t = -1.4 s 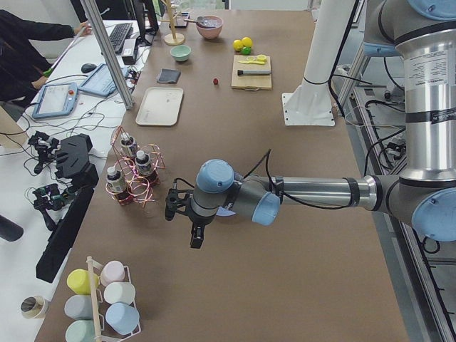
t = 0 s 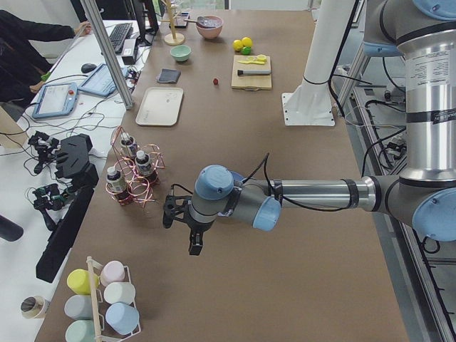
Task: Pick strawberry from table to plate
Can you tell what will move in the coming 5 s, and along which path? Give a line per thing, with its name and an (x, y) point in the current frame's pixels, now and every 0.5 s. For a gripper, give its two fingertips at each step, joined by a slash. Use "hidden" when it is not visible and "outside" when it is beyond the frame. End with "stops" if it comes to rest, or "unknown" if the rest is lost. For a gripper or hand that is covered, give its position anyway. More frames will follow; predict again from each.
blue plate: (223, 193) (223, 193) (223, 193) (223, 193) (223, 193) (223, 193) (223, 193) (225, 191) (223, 176) (215, 143) (208, 110)
robot's left gripper: (192, 250)/(194, 223) (189, 247)/(192, 220) (183, 239)/(188, 213) (186, 243)/(191, 217) (191, 237)/(198, 212) (203, 217)/(209, 195) (216, 218)/(220, 199) (219, 221)/(222, 209) (223, 206)/(223, 206) (210, 162)/(210, 161) (207, 125)/(207, 124)
robot's right gripper: (224, 1)/outside (224, 1)/outside (224, 1)/outside outside outside (222, 3)/outside (218, 14)/(220, 11) (218, 21)/(220, 18) (217, 23)/(218, 20) (213, 28)/(214, 24) (210, 43)/(213, 39)

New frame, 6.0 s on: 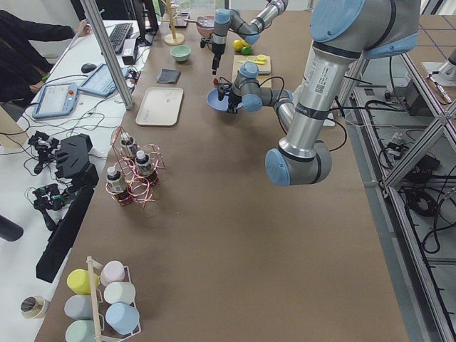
red strawberry: (215, 81) (215, 81) (215, 81) (215, 81) (215, 81) (215, 81) (215, 81) hidden hidden (223, 111) (223, 111)
robot's left gripper: (229, 113)/(228, 112) (227, 119)/(227, 118) (227, 120)/(227, 119) (227, 122)/(226, 110) (223, 121)/(222, 106) (210, 124)/(211, 109) (199, 140)/(201, 125) (198, 166)/(203, 149) (199, 175)/(204, 157) stops
robot's right gripper: (214, 75)/(216, 69) (212, 81)/(215, 74) (212, 83)/(215, 76) (214, 85)/(217, 78) (214, 83)/(215, 81) (210, 78)/(211, 75) (216, 87)/(216, 84) (223, 103)/(224, 100) (221, 110)/(222, 107) (224, 111)/(225, 103) (216, 82)/(218, 73)

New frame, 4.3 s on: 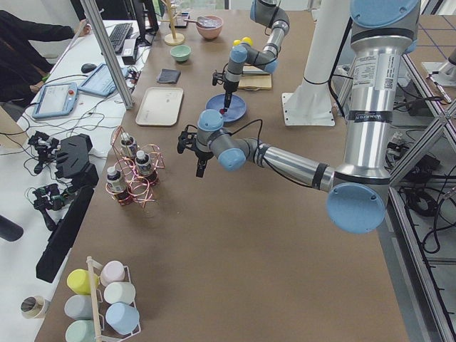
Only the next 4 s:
robot's left gripper: (199, 176)/(204, 158) (199, 175)/(203, 157) (190, 193)/(197, 174) (182, 224)/(193, 204) (188, 239)/(198, 217) (189, 244)/(199, 221) (192, 247)/(201, 224) (193, 251)/(203, 228) (195, 253)/(204, 229)
robot's right gripper: (224, 112)/(224, 106) (219, 96)/(220, 86) (214, 47)/(214, 38) (220, 12)/(218, 5) (222, 3)/outside stops

